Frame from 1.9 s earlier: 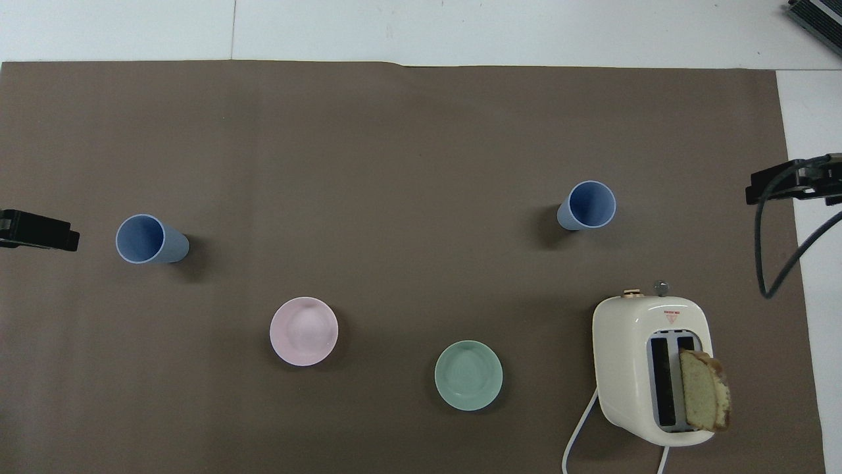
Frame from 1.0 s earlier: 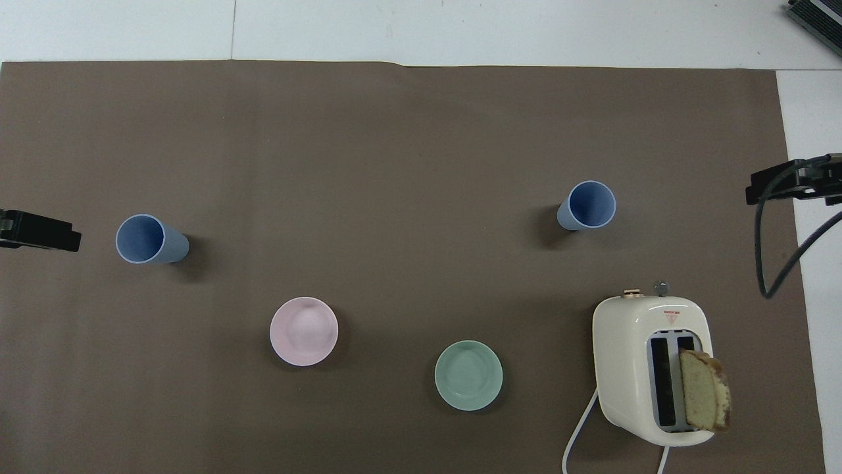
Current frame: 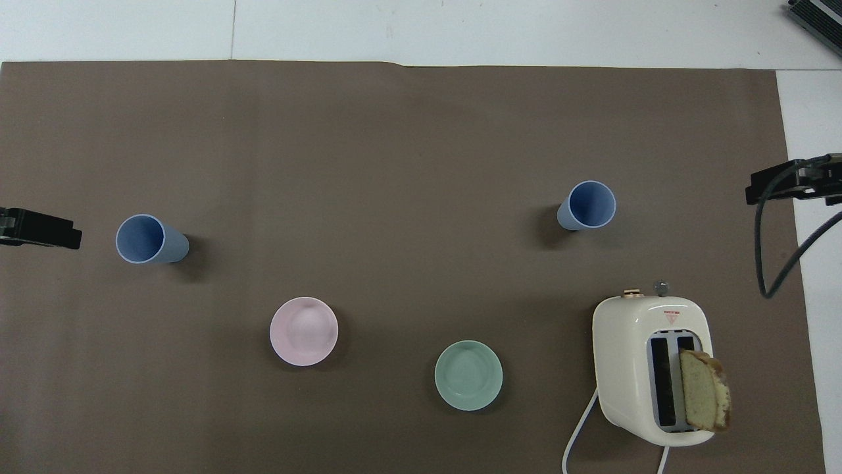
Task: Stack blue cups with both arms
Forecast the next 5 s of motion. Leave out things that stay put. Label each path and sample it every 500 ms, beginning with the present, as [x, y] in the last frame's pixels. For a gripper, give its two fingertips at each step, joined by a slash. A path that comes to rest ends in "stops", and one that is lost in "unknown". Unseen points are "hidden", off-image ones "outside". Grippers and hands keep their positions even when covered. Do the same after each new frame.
blue cup: [150, 241] [150, 241] [150, 241] [150, 241] [150, 241] [150, 241] [150, 241] [146, 227] [197, 200] [301, 205] [366, 218]
robot's left gripper: [70, 238]/outside [53, 217]/outside [46, 206]/outside [79, 206]/[18, 211] [122, 226]/[69, 231] [137, 237]/[87, 247] [137, 245]/[105, 252] [119, 237]/[117, 237] [165, 204]/[163, 205] [282, 211]/[280, 212] [349, 223]/[347, 224]

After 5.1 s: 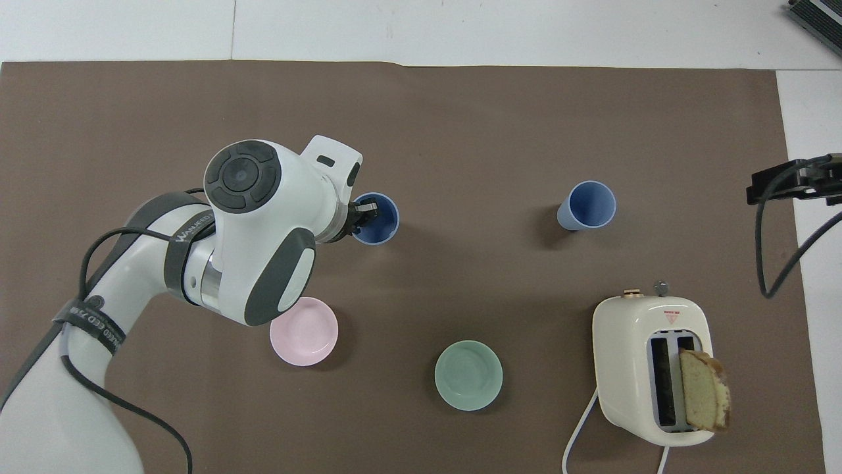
blue cup: [375, 220] [387, 231] stops
blue cup: [587, 207] [587, 207] [587, 207] [587, 207] [587, 207] [587, 207] [587, 207] [586, 207] [585, 202] [561, 189] [485, 198]
robot's left gripper: [353, 225]/[351, 226] [369, 238]/[367, 239] [372, 240]/[369, 241] [378, 220]/[337, 234] [285, 205]/[229, 215] [197, 217]/[136, 217] [143, 222]/[74, 221] [94, 230]/[15, 227] [86, 229]/[6, 226] stops
robot's right gripper: [828, 196]/[753, 195] [828, 196]/[754, 195] [828, 196]/[754, 195] [819, 191]/[746, 191] [725, 188]/[667, 187] [665, 183]/[615, 184] [640, 201]/[593, 203] [622, 210]/[593, 212] [607, 207]/[605, 207] [593, 184]/[591, 184] [502, 202]/[500, 202]

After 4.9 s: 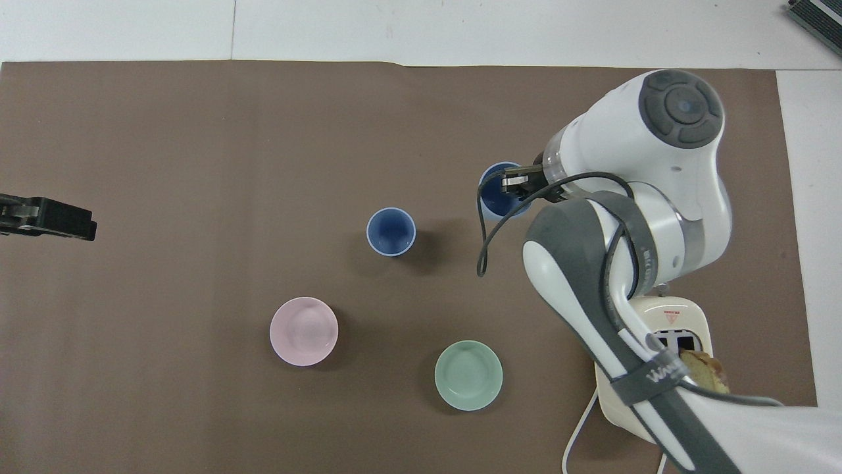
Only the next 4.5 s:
blue cup: [504, 191] [434, 219] [401, 224] [397, 222] [393, 223] [390, 225] stops
robot's left gripper: [85, 230]/[6, 226] [86, 230]/[7, 226] [82, 230]/[2, 226] [72, 230]/outside stops
robot's right gripper: [527, 194]/[525, 195] [451, 225]/[449, 225] [427, 222]/[425, 222] [425, 223]/[423, 224] [422, 224]/[419, 224] [418, 224]/[415, 224] [432, 225]/[391, 230] [491, 215]/[437, 223] [658, 176]/[596, 180] [786, 180]/[718, 177]

